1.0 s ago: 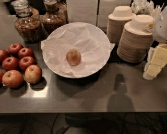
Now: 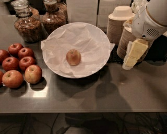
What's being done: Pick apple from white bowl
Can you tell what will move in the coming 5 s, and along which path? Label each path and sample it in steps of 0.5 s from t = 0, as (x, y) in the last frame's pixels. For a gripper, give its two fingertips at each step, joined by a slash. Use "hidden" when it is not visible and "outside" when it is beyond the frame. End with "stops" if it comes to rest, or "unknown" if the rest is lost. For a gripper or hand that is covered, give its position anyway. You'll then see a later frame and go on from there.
robot gripper with yellow fingers: (126, 68)/(124, 25) (124, 68)/(121, 25) (111, 65)/(108, 24) (100, 63)/(95, 23) (96, 65)/(90, 25) (92, 66)/(85, 26) (90, 67)/(81, 29) (87, 68)/(78, 32) (82, 68)/(75, 35) (81, 66)/(74, 33) (79, 65)/(73, 31)

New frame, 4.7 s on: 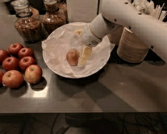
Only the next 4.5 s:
robot gripper with yellow fingers: (80, 66)/(74, 33) (78, 65)/(72, 30) (76, 66)/(70, 30) (76, 68)/(69, 33) (78, 71)/(70, 37) (77, 69)/(70, 42) (76, 67)/(71, 48) (75, 66)/(71, 52) (76, 66)/(71, 52) (76, 64)/(72, 50)

